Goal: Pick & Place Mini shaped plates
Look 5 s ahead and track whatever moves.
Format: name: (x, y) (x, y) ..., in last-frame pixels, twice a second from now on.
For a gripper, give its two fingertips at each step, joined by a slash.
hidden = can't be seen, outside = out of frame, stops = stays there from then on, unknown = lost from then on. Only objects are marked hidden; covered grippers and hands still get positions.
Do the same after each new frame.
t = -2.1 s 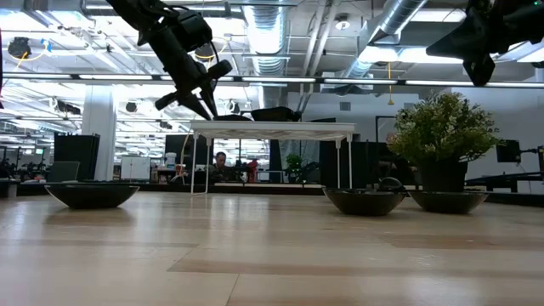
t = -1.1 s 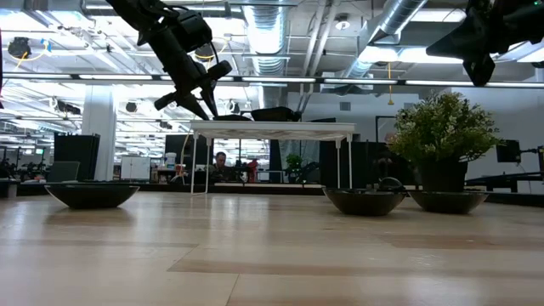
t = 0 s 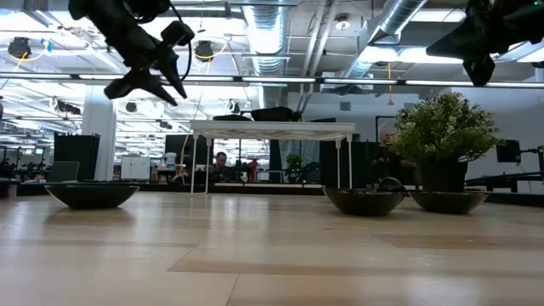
small black bowl-shaped plate: (92, 196) (92, 196) (92, 196) (92, 196) (92, 196) (92, 196) (92, 196) (92, 196) (89, 196) (105, 194) (144, 144)
robot's left gripper: (176, 133)/(184, 127) (171, 142)/(180, 135) (169, 140)/(179, 133) (124, 178)/(137, 171) (69, 214)/(86, 207) (54, 227)/(72, 221) (56, 227)/(73, 221) (59, 237)/(76, 231) (66, 240)/(81, 235) (77, 235)/(79, 235) (117, 195)/(118, 194)

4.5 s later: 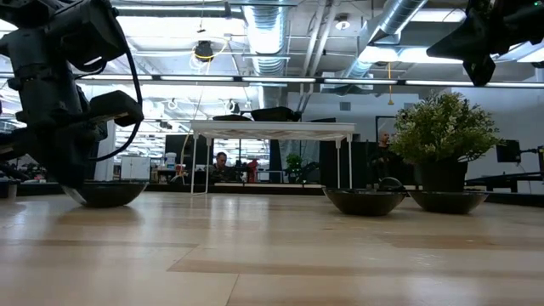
small black bowl-shaped plate: (105, 194) (144, 144) (183, 95) (210, 54) (227, 46) (241, 76) (237, 108) (234, 112) (233, 115) (232, 119) (232, 120)
robot's left gripper: (77, 235)/(79, 235) (117, 195)/(118, 194) (165, 138)/(166, 138) (194, 94)/(194, 94) (217, 83)/(217, 83) (224, 112)/(225, 112) (219, 137)/(219, 137) (215, 141)/(215, 141) stops

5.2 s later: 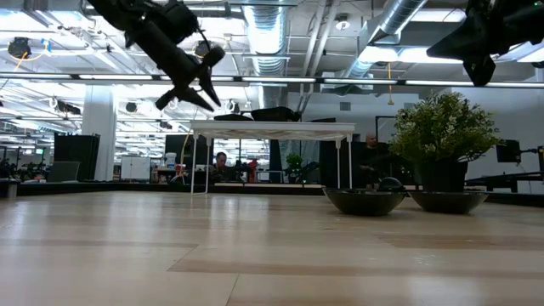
robot's left gripper: (211, 137)/(217, 132) (214, 107)/(219, 101) (223, 99)/(228, 93) (239, 79)/(243, 72) (232, 109)/(235, 102) (231, 110)/(234, 103) (226, 118)/(230, 112) (226, 119)/(229, 112) (227, 117)/(230, 110) (228, 115)/(231, 108) (229, 113)/(232, 106)
robot's right gripper: (426, 55)/(426, 55) (426, 56)/(426, 56) (425, 53)/(425, 53) (431, 44)/(431, 45) (437, 49)/(437, 49) (432, 94)/(432, 94) (457, 141)/(457, 141) (497, 166)/(497, 166) (489, 172)/(499, 178) (469, 191)/(482, 196) (456, 198)/(469, 203)

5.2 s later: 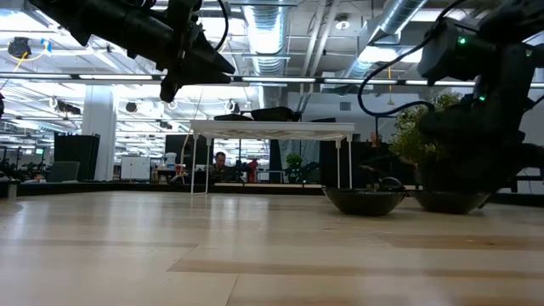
small black bowl-shaped plate: (450, 201) (448, 200) (447, 199) (431, 178) (394, 127) (334, 108) (275, 88) (250, 92) (245, 93) (240, 88) (251, 115)
robot's left gripper: (229, 112)/(232, 106) (229, 112)/(232, 105) (229, 112)/(232, 105) (229, 111)/(232, 105) (230, 110)/(233, 103) (231, 108)/(234, 101) (231, 101)/(233, 94) (224, 117)/(226, 110) (221, 122)/(226, 113) (220, 123)/(226, 113) (224, 113)/(226, 110)
robot's right gripper: (458, 206)/(471, 210) (455, 207)/(467, 211) (460, 208)/(463, 209) (456, 186)/(456, 186) (409, 134)/(409, 135) (352, 102)/(352, 102) (292, 89)/(292, 89) (265, 90)/(265, 90) (259, 90)/(259, 90) (254, 84)/(254, 84) (252, 82)/(254, 83)

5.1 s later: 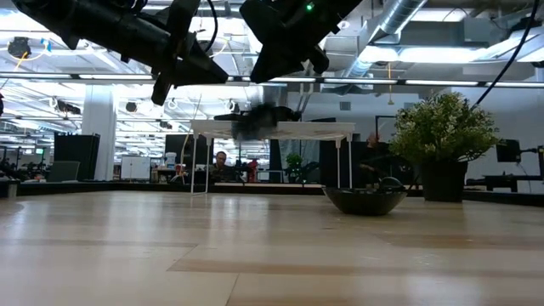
small black bowl-shaped plate: (254, 122) (290, 191) (297, 195) (297, 195) (297, 195) (297, 195) (297, 195) (297, 195) (295, 195) (291, 195) (287, 195)
robot's left gripper: (225, 112)/(226, 110) (224, 113)/(225, 111) (208, 143)/(210, 140) (207, 144)/(209, 141) (207, 144)/(209, 140) (208, 142)/(210, 138) (209, 140)/(211, 137) stops
robot's right gripper: (250, 80)/(252, 81) (257, 89)/(257, 89) (297, 123)/(297, 123) (309, 130)/(310, 130) (309, 130)/(310, 131) (304, 157)/(305, 157) (302, 161)/(310, 165) (302, 186)/(311, 188) (300, 185)/(308, 187) (297, 187)/(304, 189) (291, 190)/(297, 194)

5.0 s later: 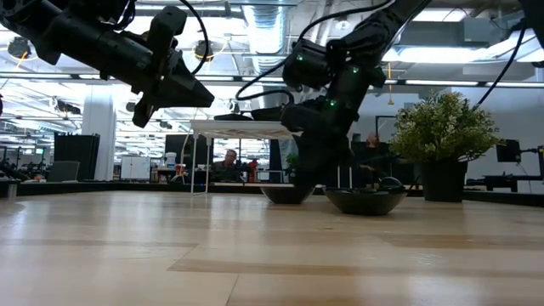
small black bowl-shaped plate: (287, 195) (288, 195) (288, 195) (280, 195) (275, 195) (274, 195) (276, 193) (277, 192) (272, 195) (270, 186) (265, 166)
robot's right gripper: (291, 190)/(297, 194) (293, 189)/(300, 192) (304, 182)/(311, 187) (296, 196)/(304, 201) (289, 190)/(296, 195) (289, 192)/(295, 196) (284, 190)/(291, 195) (280, 198)/(287, 203) (281, 196)/(285, 199) (282, 196)/(283, 196) (277, 156)/(277, 156)

